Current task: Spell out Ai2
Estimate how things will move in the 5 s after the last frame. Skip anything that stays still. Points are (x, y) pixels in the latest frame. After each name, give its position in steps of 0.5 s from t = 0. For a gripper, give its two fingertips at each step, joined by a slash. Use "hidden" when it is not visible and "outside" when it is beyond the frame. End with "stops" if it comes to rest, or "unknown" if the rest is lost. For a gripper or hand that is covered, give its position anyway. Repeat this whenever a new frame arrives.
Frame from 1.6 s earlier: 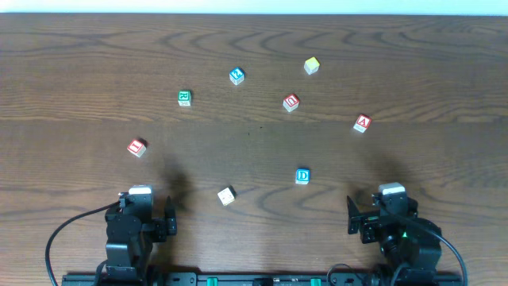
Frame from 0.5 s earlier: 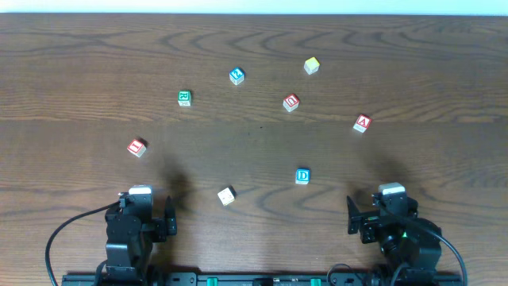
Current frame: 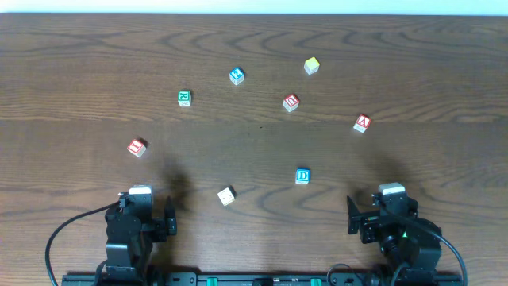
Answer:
robot's left gripper: (128, 200)/(168, 199) (130, 199)/(169, 198) (140, 178)/(178, 179) (126, 167)/(165, 158) (134, 131)/(169, 112) (158, 138)/(181, 109) (136, 175)/(146, 137) (124, 163)/(138, 129) (126, 158)/(146, 131) (130, 156)/(147, 134) (135, 153)/(144, 141)

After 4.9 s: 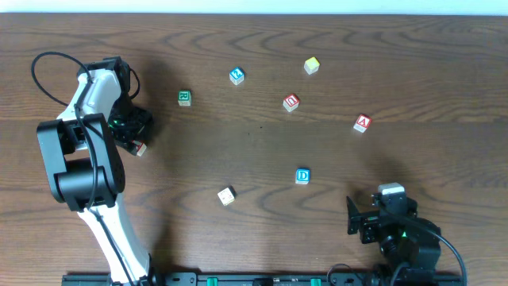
red letter I block: (137, 147) hidden hidden hidden hidden (258, 123) stops
robot's left gripper: (134, 153)/(145, 139) (134, 153)/(140, 145) (148, 130)/(155, 125) (251, 103)/(261, 104) (256, 117)/(265, 118) (254, 127)/(263, 128) (258, 125)/(268, 125) (257, 125)/(271, 126) (248, 111)/(277, 113) (232, 81)/(264, 78) (232, 82)/(259, 71)

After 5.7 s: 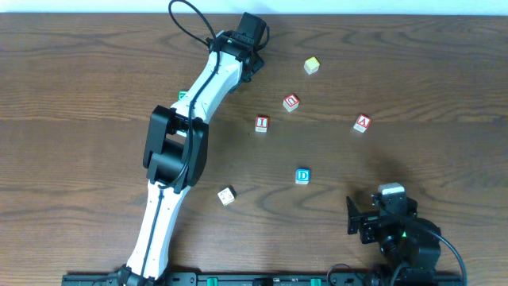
blue number 2 block: hidden hidden hidden hidden (250, 96) (268, 110) (279, 120) (278, 124) stops
robot's left gripper: (231, 79)/(250, 62) (227, 78)/(243, 61) (232, 82)/(243, 70) (233, 81)/(240, 75) (247, 97)/(255, 93) (276, 108)/(285, 107) (282, 120)/(291, 119) (277, 128)/(287, 128) (275, 125)/(285, 124) stops

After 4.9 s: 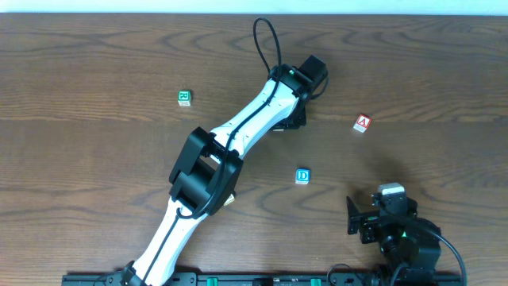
robot's left gripper: (275, 124)/(286, 123) (273, 124)/(288, 123) (279, 121)/(286, 121) (269, 90)/(270, 90) (210, 58)/(211, 57) (187, 57)/(188, 56) (159, 53)/(160, 53) (133, 63)/(171, 54) (126, 82)/(164, 71) (108, 86)/(151, 74) (117, 105)/(158, 93)
robot's right gripper: (348, 198)/(389, 191) (348, 198)/(389, 191) (348, 198)/(389, 191) (348, 198)/(389, 191) (348, 198)/(389, 191) (349, 187)/(390, 180) (384, 161)/(412, 147) (376, 102)/(402, 117) (355, 95)/(386, 111) (360, 101)/(394, 119) (350, 112)/(384, 127)

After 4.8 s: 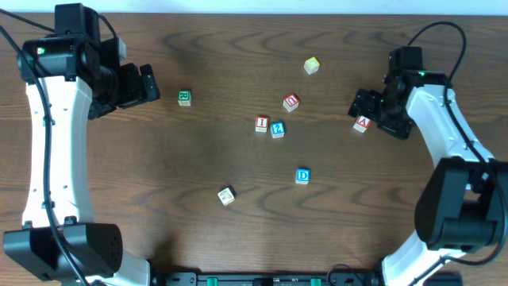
red letter A block: (362, 123) (362, 123) (360, 124) (356, 124) (350, 123) hidden (249, 107) (242, 116) (243, 118) (245, 120) (246, 124)
robot's left gripper: (117, 105)/(157, 93) (118, 105)/(158, 93) (118, 104)/(158, 92) (118, 104)/(158, 92) (118, 103)/(158, 91) (117, 104)/(158, 92) (80, 110)/(120, 91) (77, 108)/(116, 89) stops
robot's right gripper: (353, 113)/(387, 130) (348, 111)/(378, 125) (347, 119)/(367, 128) (351, 120)/(363, 126) (349, 122)/(357, 126) (268, 71)/(277, 71) (241, 106)/(250, 105) (234, 118)/(243, 118) (239, 117)/(248, 116) (241, 124)/(250, 123) (241, 126)/(250, 125)

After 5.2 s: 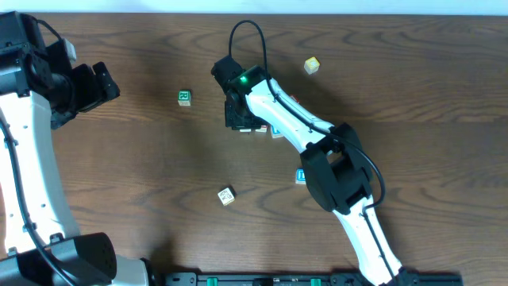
robot's left gripper: (77, 108)/(116, 89) (77, 108)/(116, 89) (77, 107)/(116, 88) (176, 105)/(177, 105) (198, 133)/(198, 133) (200, 124)/(200, 124) (204, 114)/(204, 114) (223, 127)/(224, 127) (222, 124)/(223, 124) stops
robot's right gripper: (241, 125)/(250, 125) (237, 125)/(253, 125) (231, 99)/(250, 99) (293, 78)/(293, 78) (313, 89)/(313, 89) (316, 96)/(316, 96) (335, 121)/(335, 121) (299, 125)/(299, 125) (287, 131)/(287, 131) stops

